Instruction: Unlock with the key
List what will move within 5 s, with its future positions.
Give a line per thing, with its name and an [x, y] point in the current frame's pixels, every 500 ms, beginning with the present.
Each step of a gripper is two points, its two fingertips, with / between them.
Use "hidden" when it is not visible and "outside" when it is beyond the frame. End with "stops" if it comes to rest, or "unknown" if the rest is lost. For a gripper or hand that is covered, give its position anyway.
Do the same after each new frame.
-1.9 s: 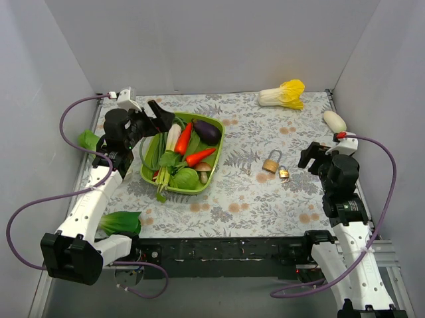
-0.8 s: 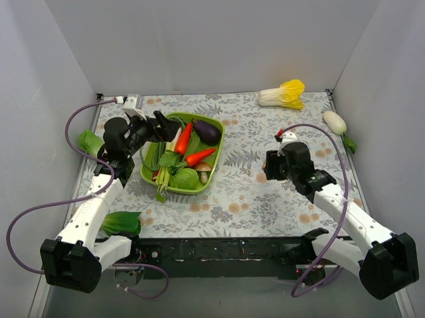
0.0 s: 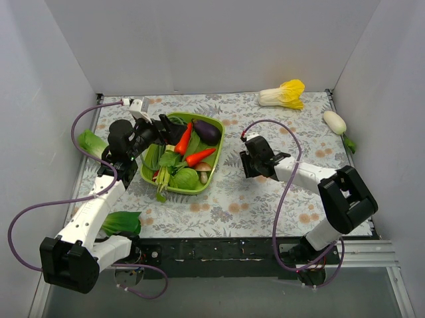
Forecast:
small silver keys on a ring: hidden [246, 170] [237, 165] [218, 171] [212, 170] [221, 165] [225, 167] [225, 170] [225, 172] stops
robot's left gripper: [167, 123]/[187, 126] [168, 123]/[187, 126] [176, 126]/[194, 131] [201, 141]/[207, 152] [209, 153]/[217, 153] [210, 150]/[213, 157] [211, 152]/[211, 164] [220, 158]/[217, 172] [224, 160]/[221, 170] [223, 165]/[222, 168] [223, 169]/[223, 170]
robot's right gripper: [246, 172]/[252, 170] [248, 171]/[248, 171] [235, 160]/[235, 160] [220, 170]/[220, 170] [218, 169]/[218, 169] [224, 160]/[224, 160] [226, 162]/[226, 162] [227, 165]/[227, 165] [227, 168]/[227, 168] stops

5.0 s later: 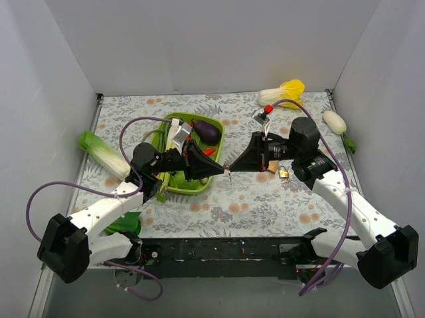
small silver keys on a ring: [228, 173] [230, 173] hidden hidden [240, 176] [240, 176] [240, 177] [240, 174] hidden [248, 160] [248, 160]
robot's left gripper: [224, 169]/[224, 170] [225, 168]/[226, 169] [231, 174]/[232, 176] [235, 170]/[236, 171] [237, 172]/[238, 173] [239, 173]/[240, 175] [239, 176]/[240, 177] [231, 166]/[244, 190] [224, 158]/[244, 166] [235, 164]/[245, 162] [241, 164]/[246, 163]
robot's right gripper: [230, 167]/[230, 167] [235, 164]/[238, 161] [239, 167]/[245, 169] [240, 174]/[244, 178] [240, 171]/[243, 176] [241, 170]/[243, 174] [242, 175]/[242, 175] [245, 173]/[245, 173] [245, 165]/[245, 165] [249, 162]/[249, 162] [249, 162]/[249, 162]

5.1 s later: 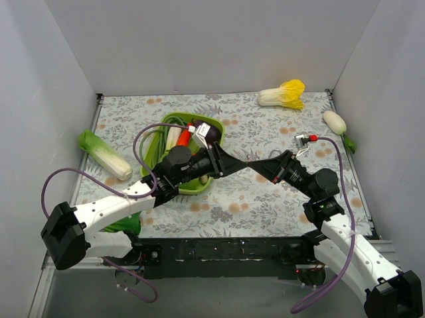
small silver keys on a ring: [248, 160] [247, 161] [242, 165] [237, 185] [232, 203] [227, 209] [229, 211] [227, 211] [228, 211] [247, 188] [277, 157]
robot's left gripper: [242, 164]/[246, 163] [243, 165]/[244, 165] [240, 166]/[241, 166] [228, 188]/[229, 189] [225, 203]/[225, 204] [223, 206]/[223, 207] [223, 205]/[224, 206] [224, 205]/[224, 206] [224, 200]/[226, 206] [227, 167]/[238, 182] [245, 164]/[264, 175]
robot's right gripper: [249, 162]/[249, 162] [248, 163]/[248, 163] [247, 166]/[247, 167] [244, 172]/[247, 167] [230, 202]/[230, 197] [230, 203]/[230, 196] [227, 207]/[227, 205] [227, 207]/[227, 206] [227, 206]/[227, 206] [246, 177]/[246, 177] [280, 154]/[280, 154]

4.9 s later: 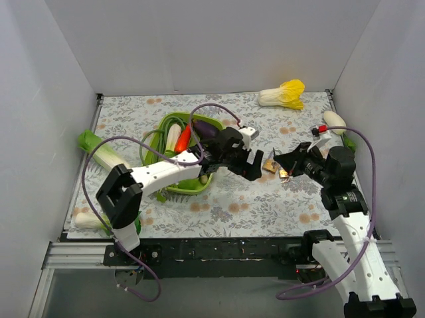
small silver keys on a ring: [274, 158] [297, 150] [299, 155] [302, 154] [301, 156] [300, 157] [298, 158] [298, 158] [285, 171] [273, 183] [260, 195]
large brass padlock: [272, 162] [272, 162] [272, 162] hidden hidden hidden hidden hidden [252, 162] [252, 169] [253, 173]
robot's left gripper: [241, 165]/[261, 175] [255, 163]/[274, 177] [258, 165]/[276, 179] [258, 162]/[275, 173] [261, 160]/[277, 170] [263, 160]/[278, 168] [263, 160]/[276, 169] [264, 161]/[275, 168] [248, 162]/[260, 162] [246, 171]/[258, 167] [248, 177]/[259, 172]
robot's right gripper: [275, 156]/[275, 156] [299, 147]/[299, 147] [301, 151]/[301, 151] [303, 151]/[303, 151] [302, 152]/[302, 152] [301, 153]/[301, 153] [300, 155]/[300, 155] [300, 155]/[300, 155] [287, 168]/[287, 168] [274, 181]/[274, 181] [261, 193]/[261, 193]

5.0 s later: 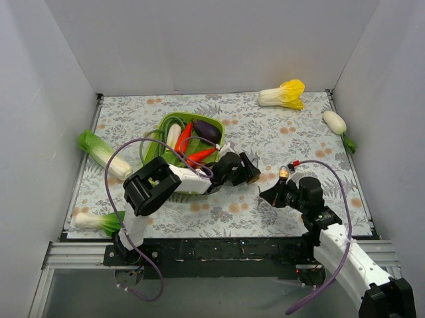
small silver keys on a ring: [259, 195] [256, 197] [256, 197] [255, 196] [256, 195] [255, 194] [255, 194] [254, 193] [253, 191] stops
robot's right gripper: [260, 194]/[260, 194] [259, 195]/[259, 195] [258, 195]/[258, 195] [257, 195]/[257, 195] [257, 193]/[257, 193] [256, 192]/[256, 192] [257, 191]/[257, 191] [256, 189]/[256, 189] [255, 188]/[255, 188] stops

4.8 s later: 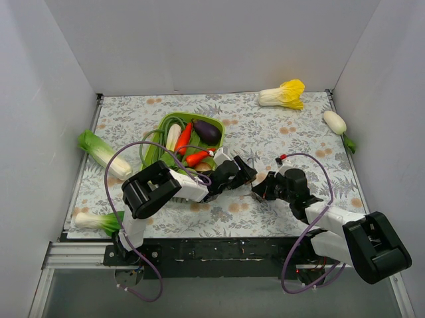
small silver keys on a ring: [250, 191] [249, 191] [248, 191] [246, 192] [246, 193] [247, 192] [248, 191] [256, 188] [266, 192] [269, 192] [272, 179]
large brass padlock: [250, 172] [248, 172] [247, 172] [245, 172] [244, 173] [243, 173] [242, 173] [247, 180] hidden hidden [254, 185]
robot's left gripper: [246, 179]/[256, 173] [245, 178]/[255, 173] [243, 178]/[253, 173] [242, 179]/[252, 174] [240, 180]/[250, 174] [240, 180]/[250, 175] [240, 181]/[250, 175] [243, 188]/[254, 182] [244, 188]/[255, 182] [241, 184]/[254, 180] [243, 176]/[266, 174]
robot's right gripper: [253, 187]/[253, 187] [252, 187]/[252, 187] [251, 187]/[251, 187] [250, 187]/[250, 187] [248, 187]/[248, 187] [249, 187]/[249, 187] [251, 186]/[251, 186] [257, 182]/[257, 182] [267, 186]/[267, 186] [269, 185]/[269, 185] [273, 172]/[273, 172]

